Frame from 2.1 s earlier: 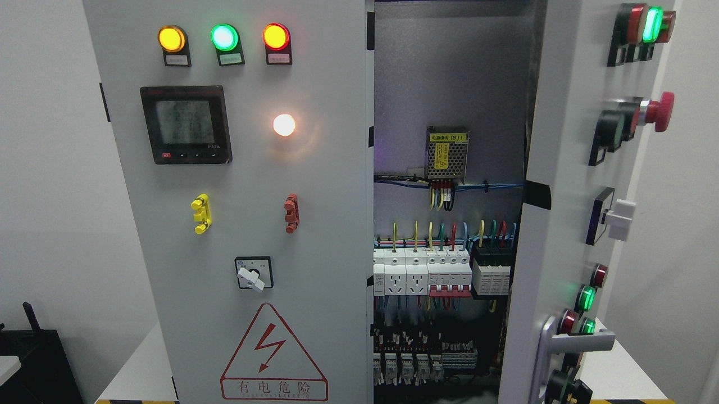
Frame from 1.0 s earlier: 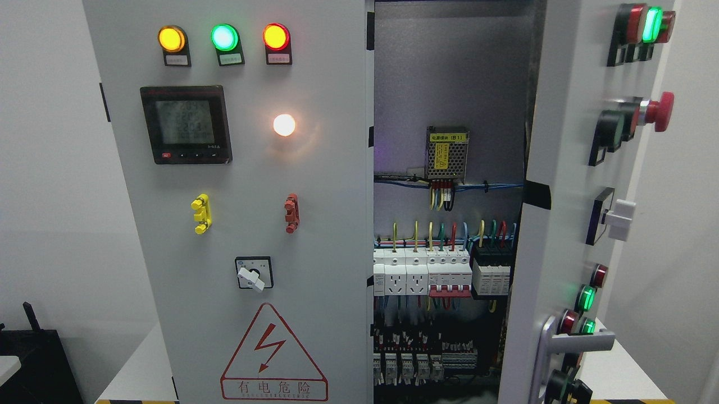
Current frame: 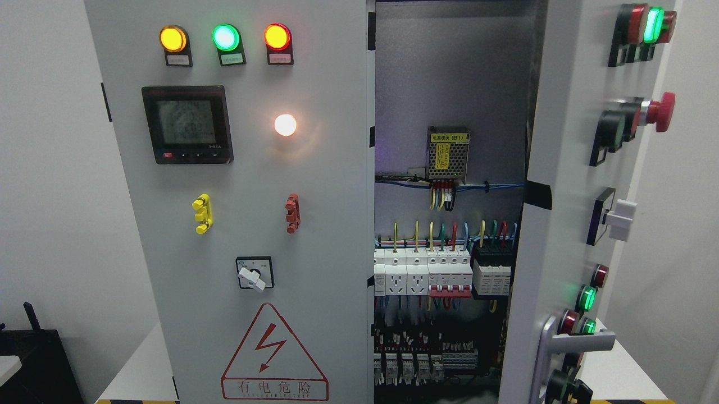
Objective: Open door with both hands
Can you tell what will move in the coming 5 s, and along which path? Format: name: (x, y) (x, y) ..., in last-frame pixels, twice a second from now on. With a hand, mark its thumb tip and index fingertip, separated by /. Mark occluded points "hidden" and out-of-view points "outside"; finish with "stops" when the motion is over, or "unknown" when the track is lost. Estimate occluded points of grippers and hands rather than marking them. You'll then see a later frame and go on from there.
grey cabinet door with handle and push buttons: (584, 202) (584, 202) (584, 202) (584, 202) (584, 202) (584, 202) (584, 202) (584, 202) (584, 202) (584, 202) (619, 205)
left hand: outside outside (0, 334)/(55, 307) (0, 290)/(83, 260) (13, 233)/(138, 210) (82, 209)/(217, 226) (160, 200)/(283, 236) (259, 161)/(379, 217) (362, 124)/(482, 188) (450, 116)/(550, 182) (521, 120)/(598, 185)

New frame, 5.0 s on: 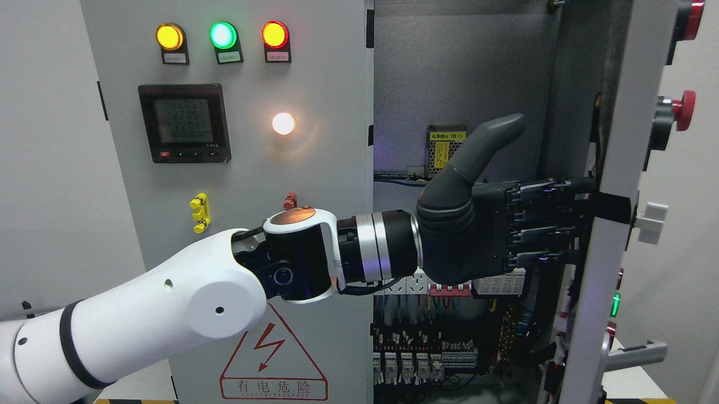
grey cabinet door with handle and push buttons: (619, 205) (649, 216) (663, 225) (667, 229) stops
left hand: (521, 120)/(599, 185) (604, 133)/(668, 205) (689, 156)/(718, 230) (713, 199)/(718, 263) (718, 210)/(718, 274) (718, 220)/(718, 279) (718, 217)/(718, 279) (659, 212)/(705, 279) (489, 251)/(574, 311) (327, 311)/(409, 359) (228, 361)/(299, 400)

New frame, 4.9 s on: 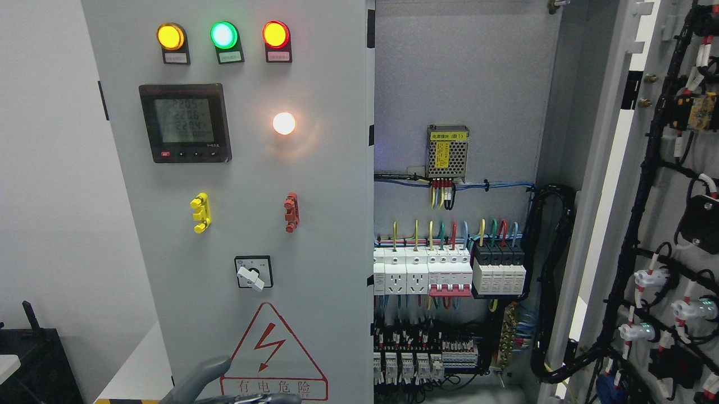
robot's left hand: (268, 391) outside outside outside outside outside outside outside outside outside outside

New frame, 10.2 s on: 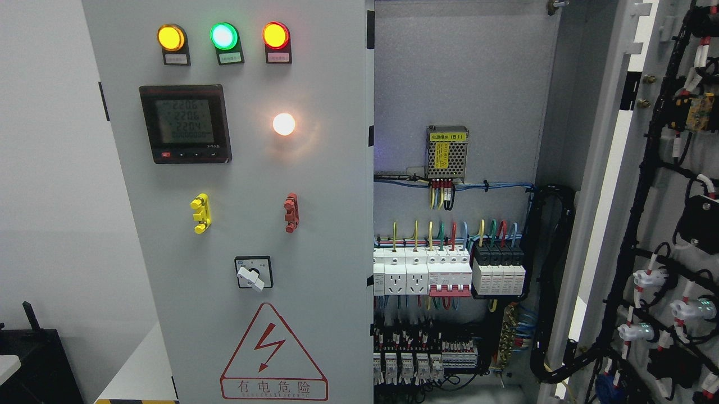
right hand: outside outside (432, 399)/(409, 381) (429, 380)/(405, 352) (423, 363)/(400, 332) (415, 348)/(396, 325) (414, 341)/(395, 322) (413, 335)/(394, 318) (409, 327)/(389, 313) (405, 325)/(384, 312) (401, 324)/(379, 312)

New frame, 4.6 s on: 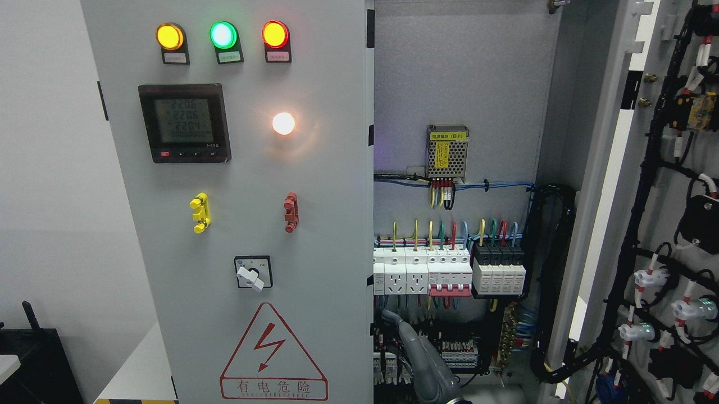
right hand: (404, 324)/(383, 312) (400, 324)/(377, 312) (398, 322)/(373, 311) (397, 320)/(371, 309) (396, 318)/(369, 308) (394, 316)/(367, 308) (392, 314)/(365, 307) (392, 314)/(364, 308) (393, 314)/(363, 308) (393, 314)/(361, 309) (390, 316)/(359, 313)

